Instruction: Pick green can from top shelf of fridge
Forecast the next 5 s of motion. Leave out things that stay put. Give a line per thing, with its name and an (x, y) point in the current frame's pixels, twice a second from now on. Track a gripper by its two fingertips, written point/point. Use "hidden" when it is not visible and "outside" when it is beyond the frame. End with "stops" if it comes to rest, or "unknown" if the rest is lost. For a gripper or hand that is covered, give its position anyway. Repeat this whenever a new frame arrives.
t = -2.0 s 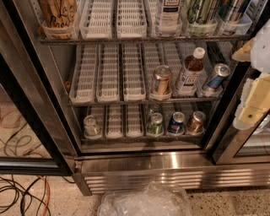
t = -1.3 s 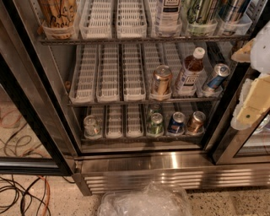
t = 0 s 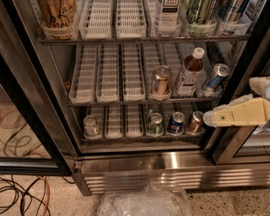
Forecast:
robot gripper: (204, 119)/(249, 81) (202, 111)/(252, 75) (190, 109)/(245, 75) (173, 109)/(232, 78) (157, 109)/(219, 81) (154, 97)/(223, 76) (149, 78)/(224, 62) (147, 74)/(224, 59) (152, 67)/(231, 55) (173, 63)/(257, 56) (183, 63)/(268, 57)

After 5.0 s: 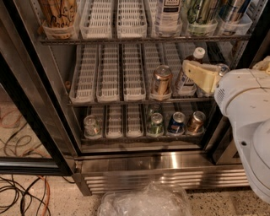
robot gripper: (183, 63)/(268, 57) (177, 57)/(266, 46) (176, 57)/(265, 46) (177, 54)/(264, 46) (178, 50)/(262, 45) (176, 40)/(258, 33) (184, 37)/(248, 32) (193, 34)/(238, 30) (196, 32)/(235, 30) (191, 30)/(235, 27) (189, 27)/(233, 23)

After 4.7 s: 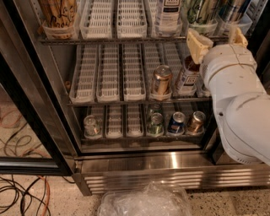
robot gripper: (190, 30)/(235, 26) (189, 26)/(232, 22) (189, 22)/(231, 18) (190, 17)/(230, 13) (188, 16)/(224, 12) (186, 15)/(220, 12) (185, 8)/(219, 3) stops

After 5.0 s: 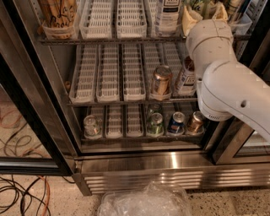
green soda can: (203, 9) (206, 5) (208, 3) (208, 3) (212, 2) (217, 1) (218, 1) (216, 10) (212, 17) (207, 23) (201, 30)
robot gripper: (186, 6)/(220, 3) (188, 2)/(224, 1) (189, 0)/(227, 0) (189, 0)/(228, 0) (193, 0)/(234, 0) (196, 0)/(239, 0) (197, 0)/(240, 0) (194, 8)/(237, 8) (190, 17)/(232, 16) (185, 26)/(227, 24) (177, 34)/(221, 32)

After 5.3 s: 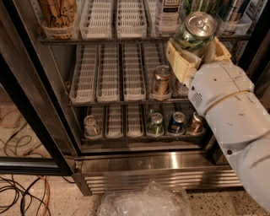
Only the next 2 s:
green soda can: (195, 35) (191, 36) (181, 48) (167, 65) (153, 83)
robot gripper: (171, 40)/(215, 38) (167, 41)/(211, 38) (157, 54)/(201, 49) (144, 72)/(187, 64) (131, 91)/(173, 79)

